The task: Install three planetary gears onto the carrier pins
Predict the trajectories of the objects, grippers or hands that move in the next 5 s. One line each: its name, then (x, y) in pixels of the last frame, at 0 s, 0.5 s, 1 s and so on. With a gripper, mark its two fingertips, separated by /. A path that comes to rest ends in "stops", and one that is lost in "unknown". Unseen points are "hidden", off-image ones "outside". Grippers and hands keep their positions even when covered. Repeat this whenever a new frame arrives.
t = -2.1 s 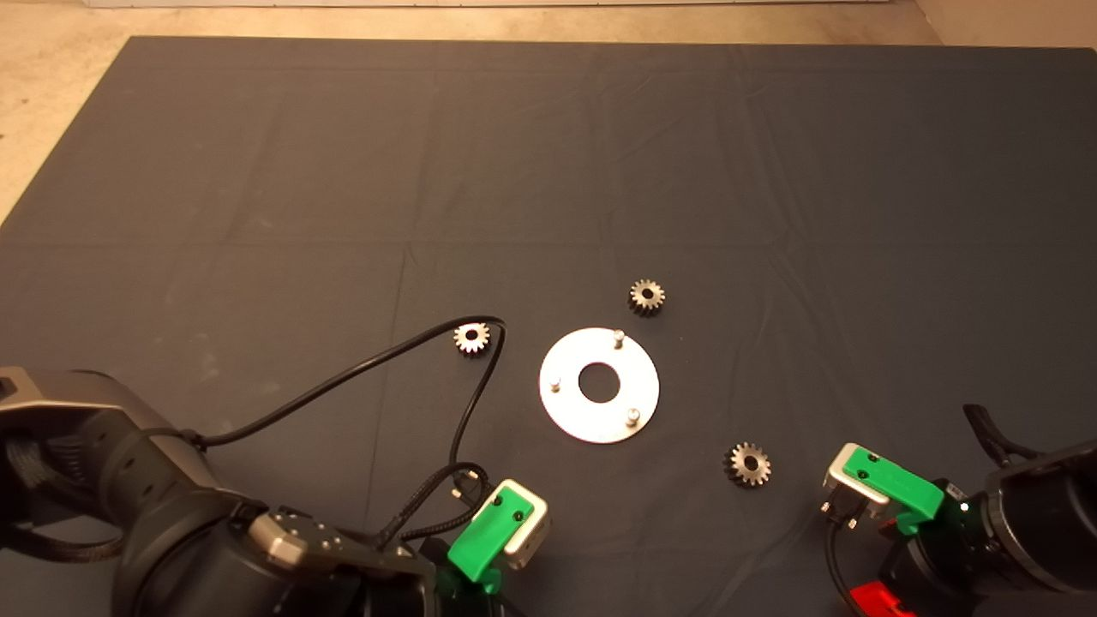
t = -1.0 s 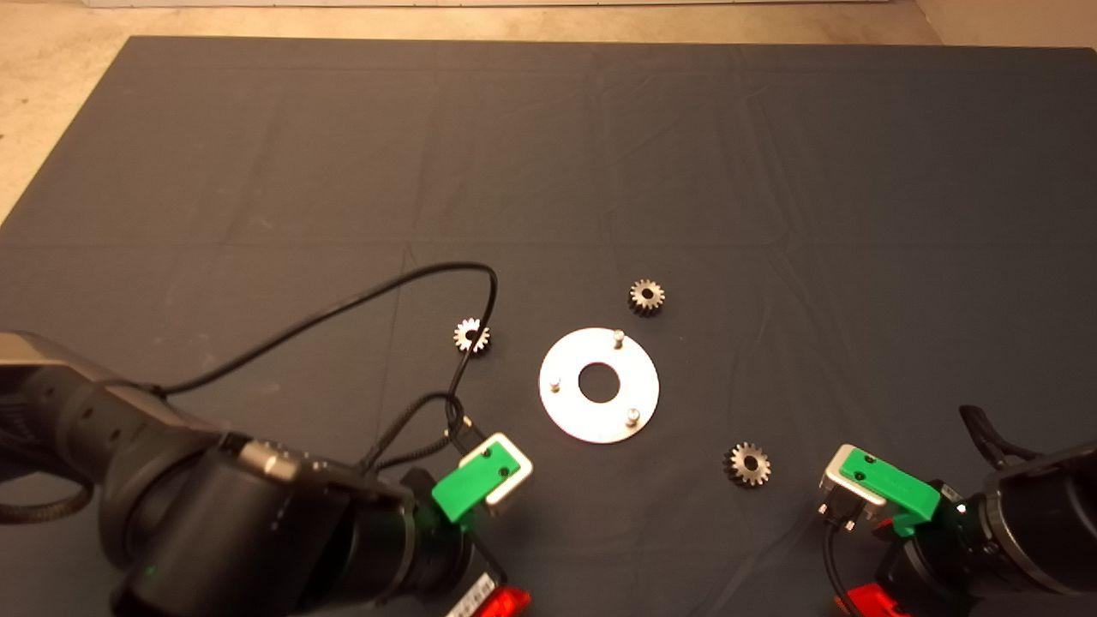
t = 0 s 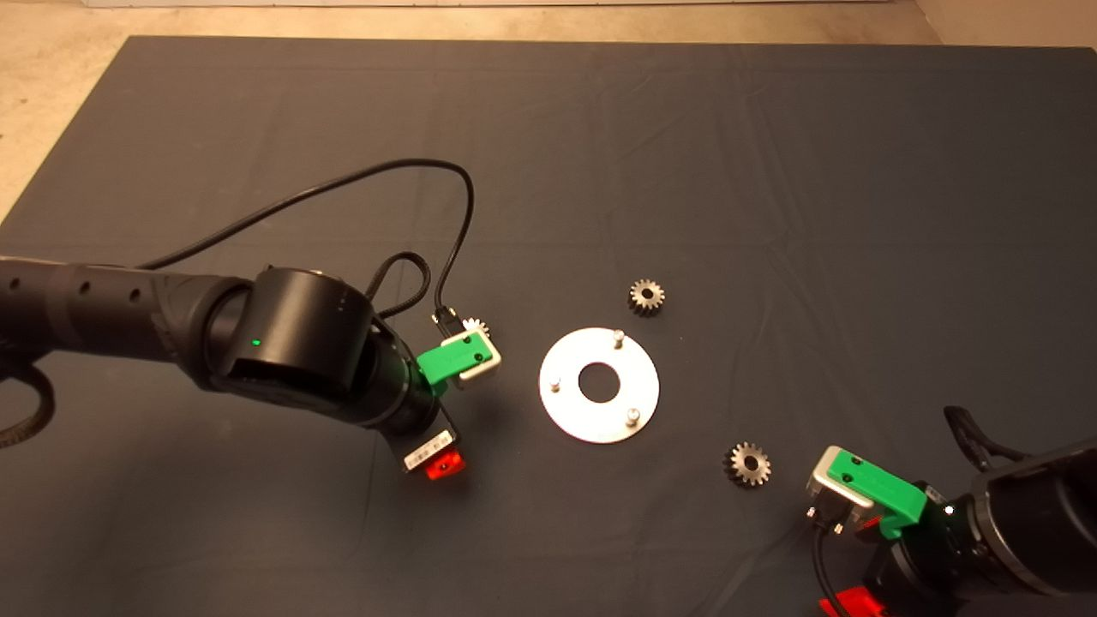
robot's left gripper: (415, 392)/(459, 463) (411, 368)/(451, 435) (418, 348)/(454, 413) (431, 333)/(465, 396) (443, 326)/(475, 388) (445, 319)/(477, 379) (444, 310)/(478, 367) (446, 309)/(482, 361) (457, 310)/(490, 356) (460, 310)/(492, 355) (454, 318)/(485, 360)
robot's right gripper: (832, 599)/(862, 540) (824, 602)/(853, 541) (822, 602)/(852, 541) outside/(850, 558) outside/(847, 559) outside/(846, 570) stops

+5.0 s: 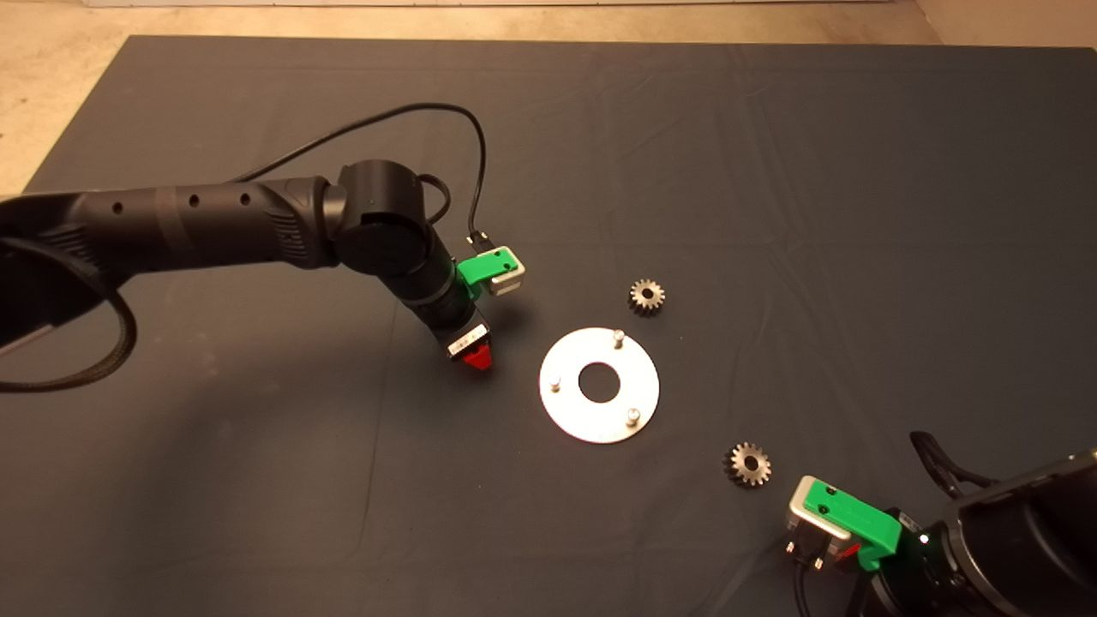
robot's left gripper: (454, 318)/(485, 360) (457, 324)/(484, 361) (458, 325)/(483, 359) (462, 326)/(485, 356) (466, 329)/(483, 352) (468, 332)/(482, 351) (469, 333)/(482, 351) (476, 337)/(487, 352) (470, 339)/(479, 352) (457, 330)/(466, 343) (489, 337)/(499, 351)
robot's right gripper: outside/(838, 571) outside/(838, 570) outside/(839, 570) outside/(839, 570) outside/(839, 570) outside/(839, 570) outside/(839, 570) outside/(846, 569) outside/(848, 567) (828, 613)/(856, 550) (830, 611)/(859, 548)

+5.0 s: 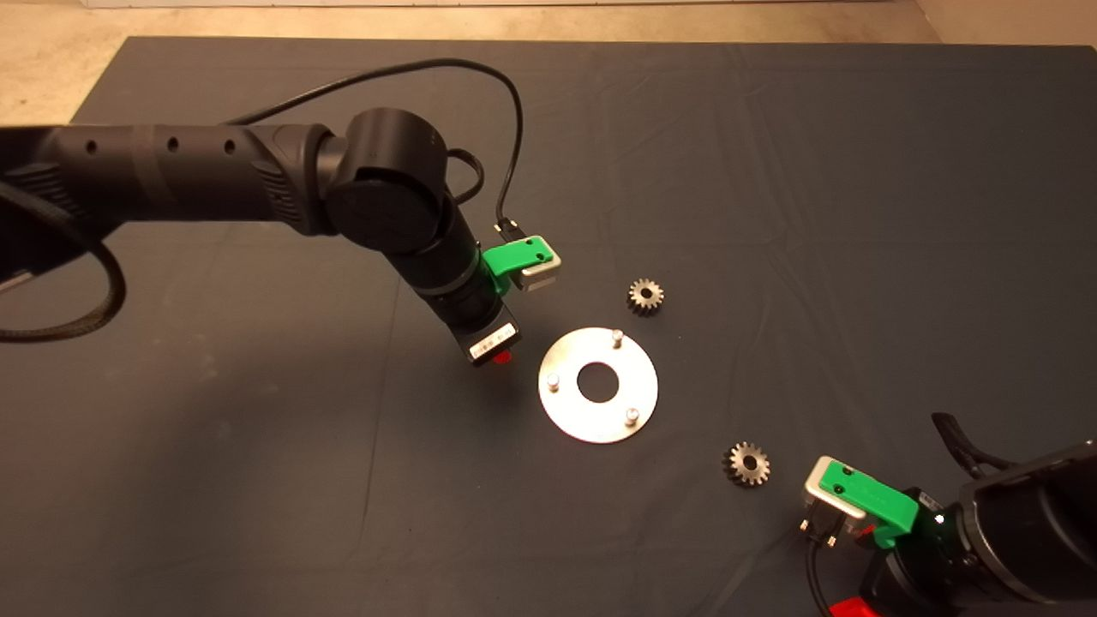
robot's left gripper: (489, 337)/(499, 351) (497, 360)/(508, 374) (524, 363)/(536, 377) (543, 357)/(555, 372) (548, 359)/(559, 375) (551, 379)/(562, 395) (554, 388)/(563, 403) (553, 385)/(563, 400) (552, 378)/(561, 393) (553, 374)/(562, 388) (552, 368)/(561, 382)
robot's right gripper: (830, 611)/(859, 548) (830, 602)/(859, 540) (830, 601)/(860, 538) (830, 593)/(860, 532) (829, 582)/(860, 521) stops

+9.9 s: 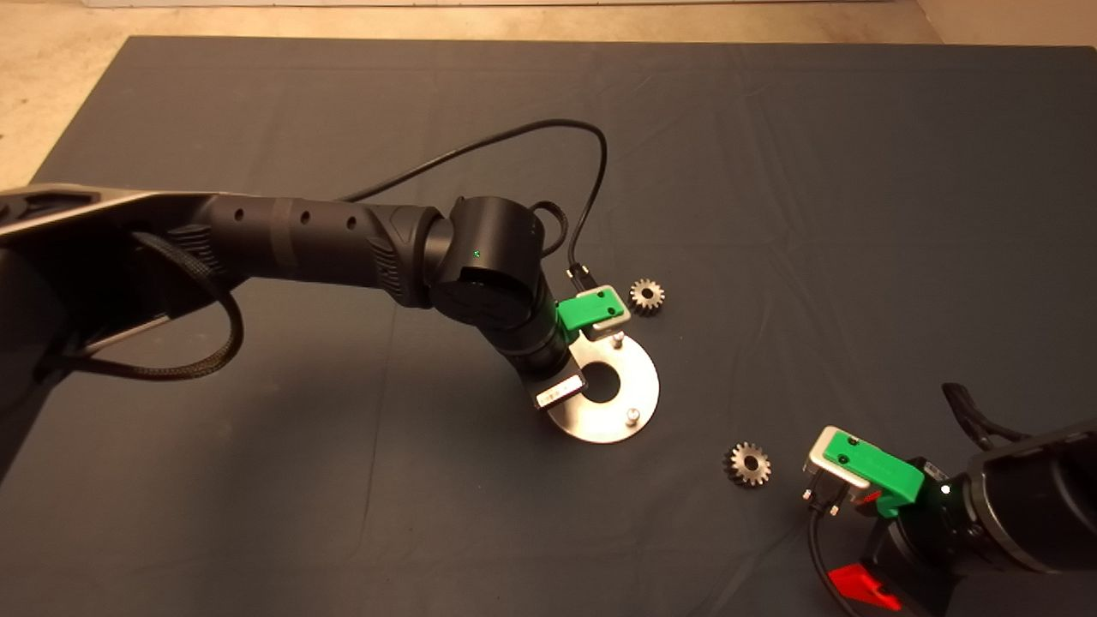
robot's right gripper: (830, 578)/(861, 517) (830, 577)/(861, 517) (830, 577)/(861, 516) (830, 577)/(861, 517) (830, 577)/(861, 517) (829, 566)/(861, 507) (830, 560)/(862, 501) (837, 561)/(870, 502) (848, 562)/(882, 505) stops

